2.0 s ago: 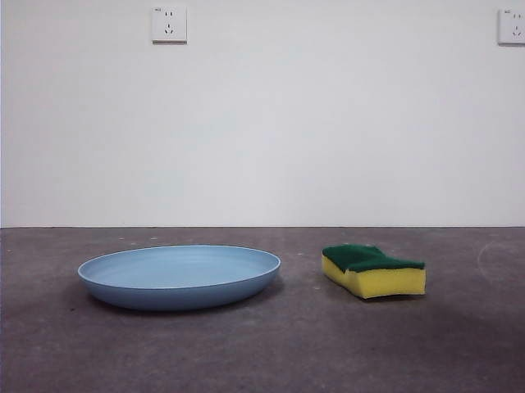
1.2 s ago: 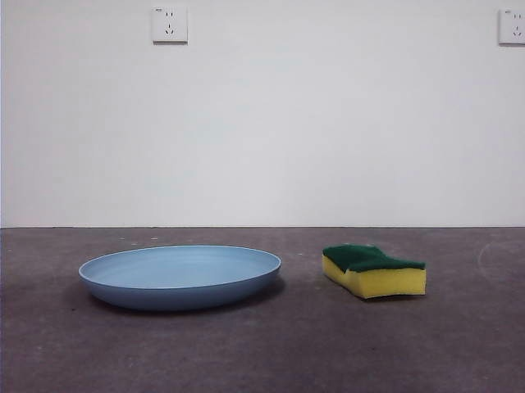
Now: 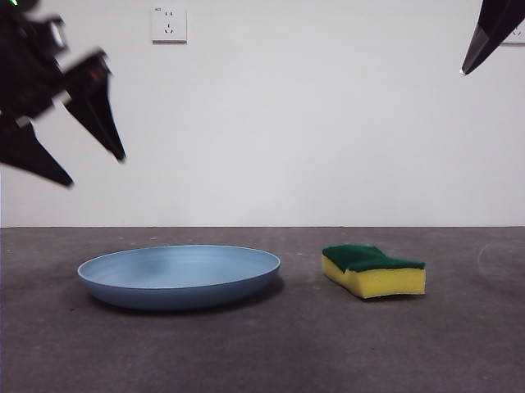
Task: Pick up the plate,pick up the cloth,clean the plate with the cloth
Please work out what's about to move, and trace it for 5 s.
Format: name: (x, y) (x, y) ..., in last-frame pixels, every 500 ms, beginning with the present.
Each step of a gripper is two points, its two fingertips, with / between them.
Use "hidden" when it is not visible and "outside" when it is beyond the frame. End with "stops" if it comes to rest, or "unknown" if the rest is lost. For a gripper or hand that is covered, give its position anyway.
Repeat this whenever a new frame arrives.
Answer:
blue plate: (180, 277) (180, 277) (182, 258) (167, 168) (156, 160) (155, 169) (224, 167) (255, 156) (253, 156) (268, 141) (202, 178)
yellow and green sponge: (373, 271) (373, 271) (373, 271) (373, 271) (378, 273) (358, 246) (278, 153) (298, 165) (331, 151) (280, 156) (318, 35)
left gripper: (71, 185)/(123, 160) (86, 282)/(139, 264) (105, 250)/(113, 251) (91, 150)/(99, 152) (82, 136)/(89, 138) (81, 142)/(88, 143) (142, 145)/(150, 146) (172, 131)/(179, 132) (168, 133)/(176, 134) (183, 120)/(189, 122) (129, 144)/(136, 146)
right gripper: (463, 74)/(523, 88) (462, 74)/(523, 88) (438, 97)/(507, 109) (355, 213)/(420, 221) (351, 269)/(398, 264) (355, 241)/(368, 239) (279, 147)/(289, 146) (297, 156)/(311, 155) (325, 150)/(336, 147) (279, 148)/(292, 147) (316, 34)/(327, 33)

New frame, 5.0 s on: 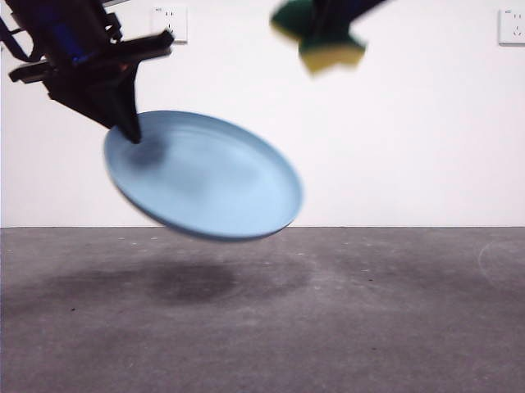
blue plate: (203, 175) (177, 238) (167, 271) stops
yellow and green sponge: (318, 35) hidden (402, 2) (357, 130) (351, 248) (366, 270) stops
left gripper: (130, 141)/(137, 143) (107, 216)/(113, 219) (90, 248)/(119, 251) (89, 120)/(135, 114) (50, 36)/(98, 16) (46, 24)/(89, 5) (58, 20)/(81, 11) outside outside outside outside
right gripper: (316, 34)/(327, 33) outside outside (340, 159)/(353, 157) (343, 245)/(358, 242) (324, 239)/(391, 234) (354, 94)/(402, 102) outside (491, 15)/(523, 29) stops

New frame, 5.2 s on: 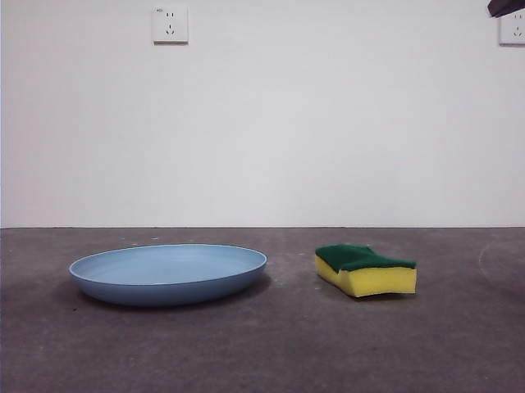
right gripper: (491, 16)/(523, 29) (491, 16)/(523, 29) (491, 16)/(523, 29) (491, 16)/(523, 29) (507, 11)/(523, 24) outside outside outside outside outside outside

